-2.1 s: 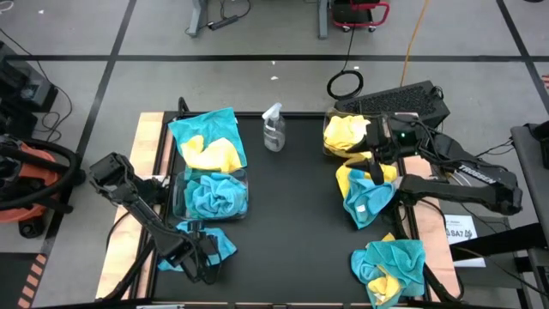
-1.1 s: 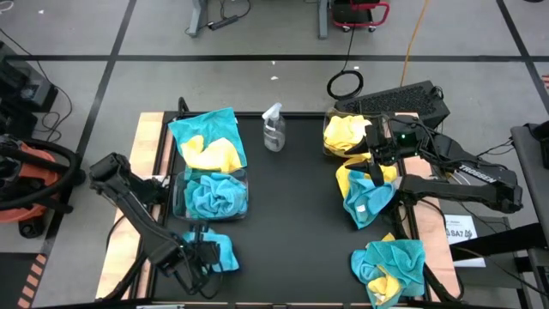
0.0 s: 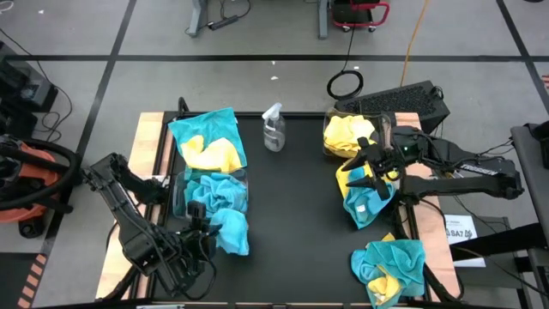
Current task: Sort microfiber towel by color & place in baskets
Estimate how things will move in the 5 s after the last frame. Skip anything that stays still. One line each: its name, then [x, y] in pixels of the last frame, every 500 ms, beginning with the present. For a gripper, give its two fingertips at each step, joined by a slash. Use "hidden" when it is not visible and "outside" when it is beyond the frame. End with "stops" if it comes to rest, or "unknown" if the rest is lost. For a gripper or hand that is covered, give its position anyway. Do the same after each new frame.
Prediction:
light blue microfiber towel: [228, 231] [236, 215] [255, 205] [274, 201] [286, 203] [292, 203] [294, 205] [304, 205] [314, 210] [317, 213] [318, 215]
robot's left gripper: [222, 228]/[222, 228] [231, 211]/[231, 211] [249, 201]/[249, 201] [269, 196]/[269, 197] [281, 195]/[281, 195] [285, 195]/[285, 196] [281, 194]/[280, 201] [264, 196]/[262, 210] [274, 197]/[273, 211] [295, 190]/[295, 208] [309, 193]/[304, 218]
robot's right gripper: [346, 185]/[341, 172] [334, 195]/[327, 181] [311, 200]/[305, 185] [297, 201]/[290, 178] [287, 208]/[280, 185] [284, 207]/[280, 193] [285, 204]/[285, 203] [298, 200]/[298, 200] [307, 208]/[307, 208] stops

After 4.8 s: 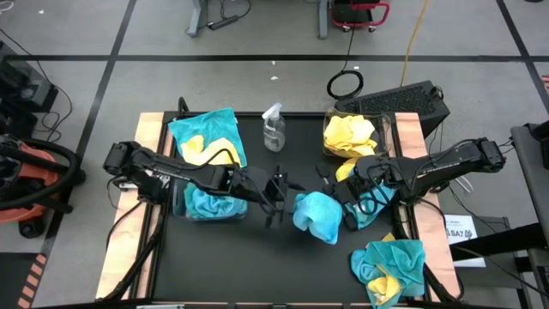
light blue microfiber towel: [318, 215] [319, 214] [319, 212] [316, 214] [304, 193] [278, 157] [265, 163] [251, 164] [237, 175] [223, 190] [224, 191]
robot's left gripper: [304, 190]/[302, 214] [318, 200]/[310, 224] [321, 202]/[317, 214] [315, 208]/[315, 209] [300, 182]/[300, 182] [272, 146]/[272, 147] [257, 155]/[257, 156] [245, 157]/[245, 157] [217, 176]/[217, 176] [204, 192]/[204, 193] [198, 196]/[198, 197]
robot's right gripper: [307, 210]/[307, 210] [307, 208]/[307, 208] [306, 206]/[305, 205] [307, 208]/[302, 194] [320, 191]/[318, 170] [340, 178]/[339, 157] [333, 190]/[331, 170] [334, 197]/[333, 181] [329, 192]/[328, 176] [325, 196]/[324, 181] [314, 192]/[315, 176]

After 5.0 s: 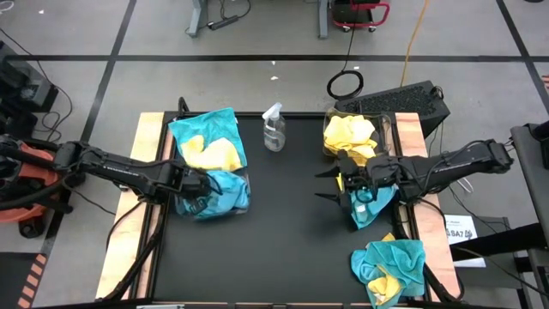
light blue microfiber towel: [224, 191] [228, 194] [228, 194] [227, 194] [227, 194] [226, 195] [226, 199] stops
bunched blue towels: [215, 197] [218, 200] [218, 200] [218, 200] [218, 200] [218, 200] [217, 204] stops
robot's left gripper: [198, 196]/[198, 197] [199, 197]/[204, 207] [199, 190]/[204, 204] [204, 175]/[210, 189] [223, 177]/[226, 190] [222, 191]/[222, 192] [224, 203]/[225, 204] [219, 164]/[223, 173] [209, 156]/[213, 167] [208, 159]/[210, 170] [214, 163]/[215, 171]
robot's right gripper: [314, 192]/[315, 176] [315, 186]/[315, 170] [315, 188]/[314, 172] [313, 182]/[314, 165] [313, 183]/[314, 167] [313, 181]/[314, 164] [313, 181]/[314, 164] [312, 179]/[314, 163] [312, 180]/[314, 165] [313, 182]/[314, 167] [313, 184]/[314, 169]

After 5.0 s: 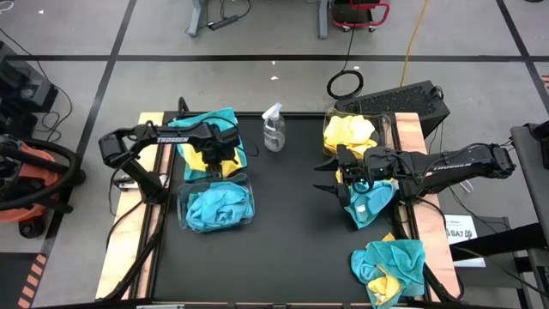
yellow microfiber towel: [212, 157] [213, 157] [221, 149] [243, 150] [265, 150] [283, 151] [286, 158] [294, 163] [295, 167] [294, 171] [303, 169]
robot's left gripper: [214, 163]/[215, 171] [220, 159]/[220, 159] [231, 141]/[231, 141] [257, 136]/[257, 136] [274, 129]/[274, 129] [278, 135]/[278, 135] [285, 146]/[285, 146] [298, 157]/[298, 157] [297, 162]/[297, 162] [289, 186]/[289, 187] [281, 188]/[281, 190]
robot's right gripper: [313, 184]/[314, 169] [313, 182]/[314, 167] [311, 173]/[313, 157] [310, 167]/[313, 152] [301, 169]/[304, 154] [288, 168]/[291, 153] [282, 171]/[284, 156] [282, 171]/[283, 156] [283, 163]/[283, 163] [284, 161]/[284, 160] [299, 154]/[299, 154]

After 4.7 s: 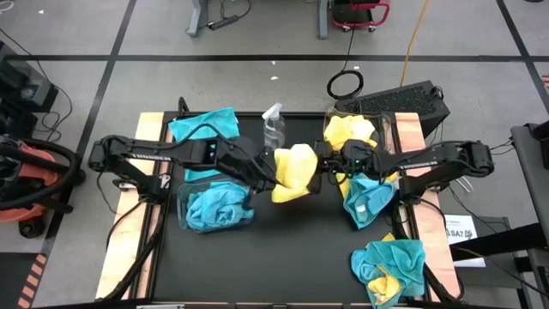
yellow microfiber towel: [294, 173] [309, 167] [329, 159] [348, 141] [353, 134] [352, 137] [353, 140] stops
robot's left gripper: [283, 189]/[283, 190] [283, 180]/[283, 187] [280, 170]/[282, 186] [277, 170]/[280, 186] [275, 159]/[279, 174] [276, 160]/[279, 175] [276, 167]/[280, 182] [278, 173]/[280, 189] [277, 168]/[280, 184] [273, 160]/[276, 177] [272, 159]/[275, 175]
robot's right gripper: [287, 159]/[287, 159] [308, 152]/[308, 152] [332, 140]/[332, 140] [353, 121]/[353, 121] [365, 114]/[365, 114] [369, 121]/[369, 121] [364, 135]/[364, 135] [365, 147]/[365, 147] [365, 147]/[371, 142] [364, 143]/[374, 138] [362, 132]/[373, 123]

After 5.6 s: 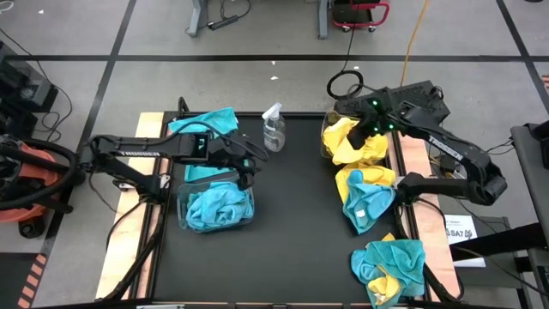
teal microfiber towel: [208, 143] [208, 143] [208, 143] [210, 144] [211, 145] [216, 146] [230, 148] [244, 150] [267, 161] [286, 169] [277, 183]
robot's left gripper: [257, 153]/[262, 169] [234, 142]/[241, 157] [212, 149]/[221, 159] [203, 147]/[214, 155] [206, 149]/[217, 156] [216, 157]/[217, 158] [224, 145]/[224, 145] [241, 144]/[241, 144] [262, 149]/[262, 149] [284, 156]/[284, 156] [279, 170]/[279, 170]
robot's right gripper: [350, 132]/[352, 130] [352, 138]/[352, 138] [349, 146]/[350, 145] [349, 145]/[353, 142] [354, 127]/[360, 122] [361, 113]/[366, 107] [352, 127]/[354, 119] [340, 134]/[342, 117] [323, 155]/[321, 136] [307, 171]/[304, 152] [297, 175]/[295, 157]

